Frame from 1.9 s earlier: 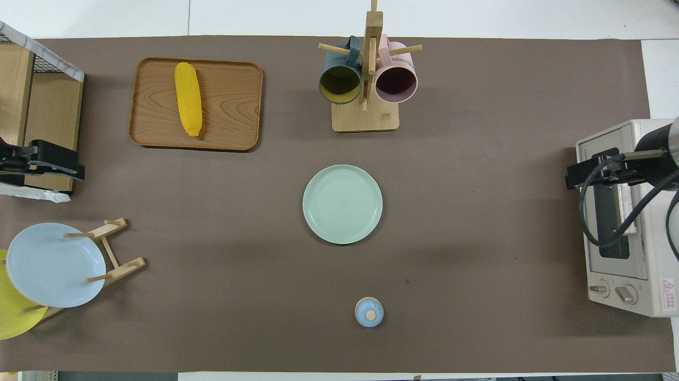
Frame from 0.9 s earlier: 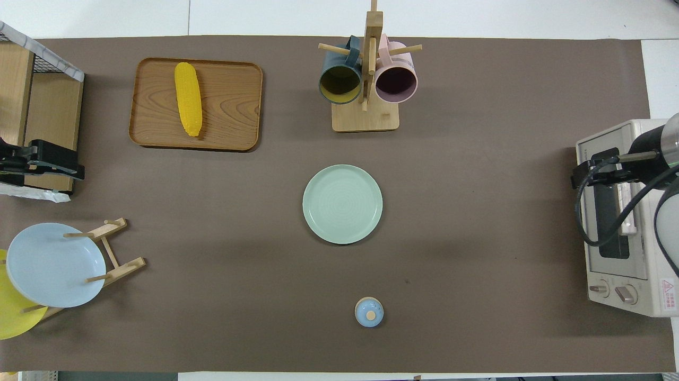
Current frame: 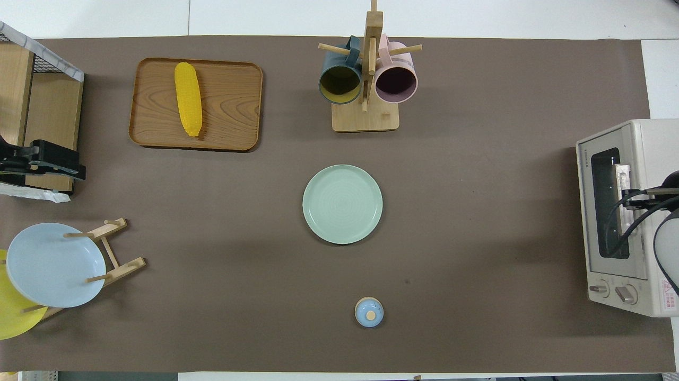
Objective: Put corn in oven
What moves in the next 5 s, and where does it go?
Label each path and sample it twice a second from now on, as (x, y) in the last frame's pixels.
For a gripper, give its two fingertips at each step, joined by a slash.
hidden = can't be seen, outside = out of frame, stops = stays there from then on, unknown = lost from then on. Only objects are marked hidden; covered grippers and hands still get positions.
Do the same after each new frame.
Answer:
toaster oven door with glass window: (609, 201) (609, 201) (609, 201) (607, 201) (595, 202) (574, 204) (558, 206) (552, 207) stops
robot's left gripper: (78, 171)/(21, 179) (78, 171)/(21, 179) (78, 171)/(22, 179) (79, 172)/(22, 179) (80, 172)/(23, 179) (80, 172)/(23, 179) (80, 171)/(23, 178) (124, 136)/(74, 141) (184, 93)/(144, 96) (199, 85)/(164, 88) (206, 90)/(175, 93)
robot's right gripper: (632, 203)/(632, 203) (630, 202)/(630, 202) (632, 202)/(631, 203) (630, 203)/(630, 203) (598, 203)/(597, 203) (557, 202)/(557, 202) (525, 203)/(525, 203) (515, 204)/(514, 204) (510, 206)/(509, 206) stops

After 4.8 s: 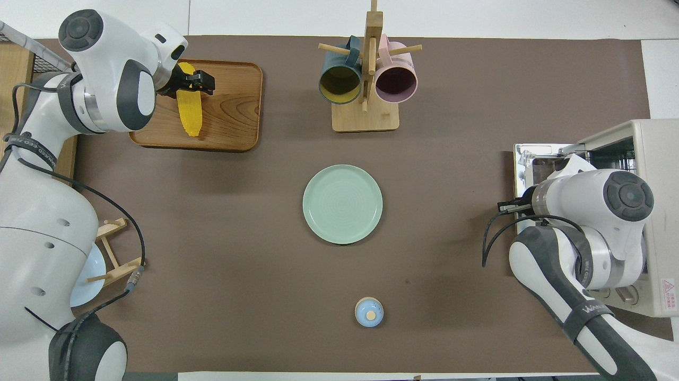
yellow corn cob: (189, 98) (197, 100) (225, 115) (300, 165) (340, 199) stops
robot's left gripper: (208, 88)/(174, 92) (204, 91)/(184, 92) (226, 97)/(203, 100) (329, 161)/(306, 164) (350, 185)/(328, 187) (351, 185)/(316, 188) (293, 163)/(250, 168) (136, 133)/(82, 140) (72, 166)/(11, 177) (82, 180)/(23, 189) (88, 176)/(30, 184)
robot's right gripper: (509, 205)/(509, 205) (499, 200)/(498, 201) (500, 196)/(499, 196) (537, 190)/(512, 193) (547, 186)/(501, 192) (508, 201)/(462, 208) (473, 209)/(426, 214) (365, 216)/(318, 216) (315, 219)/(273, 223) (310, 220)/(278, 225) (315, 216)/(299, 218)

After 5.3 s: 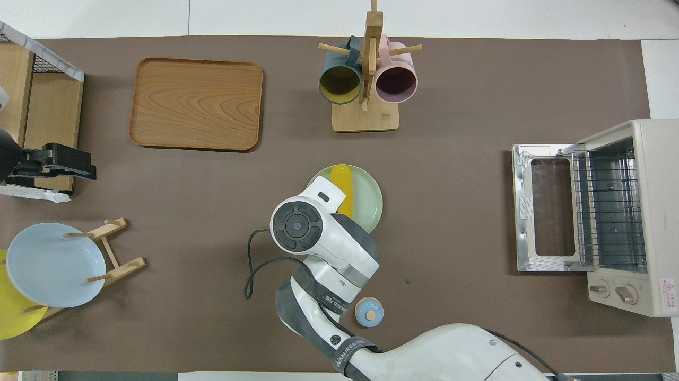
yellow corn cob: (341, 203) (355, 219) (368, 213) (413, 221) (492, 217) hidden hidden hidden hidden hidden hidden
pale green plate: (343, 204) (347, 217) (361, 211) (410, 221) (505, 218) (544, 214) hidden hidden hidden hidden hidden
robot's right gripper: (315, 219)/(301, 221) (309, 221)/(308, 221) (321, 216)/(320, 216) (367, 225)/(366, 225) (460, 220)/(458, 220) (520, 202)/(519, 202) (537, 203)/(535, 203) (567, 202)/(565, 203) (578, 206)/(576, 206) (578, 210)/(565, 212) (584, 204)/(566, 208)

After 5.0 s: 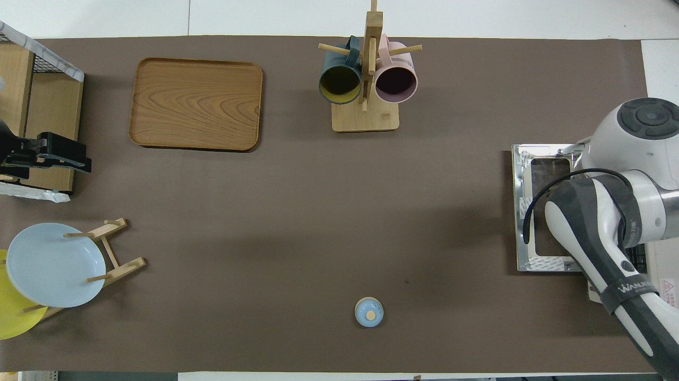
toaster oven door with glass window: (551, 207) (551, 207) (551, 207) (551, 207) (552, 207) (569, 204) (606, 201) stops
robot's right gripper: (584, 205)/(565, 209) (528, 196)/(528, 196) (505, 205)/(504, 205) (507, 206)/(507, 206) (511, 205)/(511, 205) (541, 197)/(540, 197) (617, 193)/(616, 193) (623, 192)/(622, 192) (610, 182)/(599, 186) (601, 172)/(567, 181) (604, 171)/(551, 181)

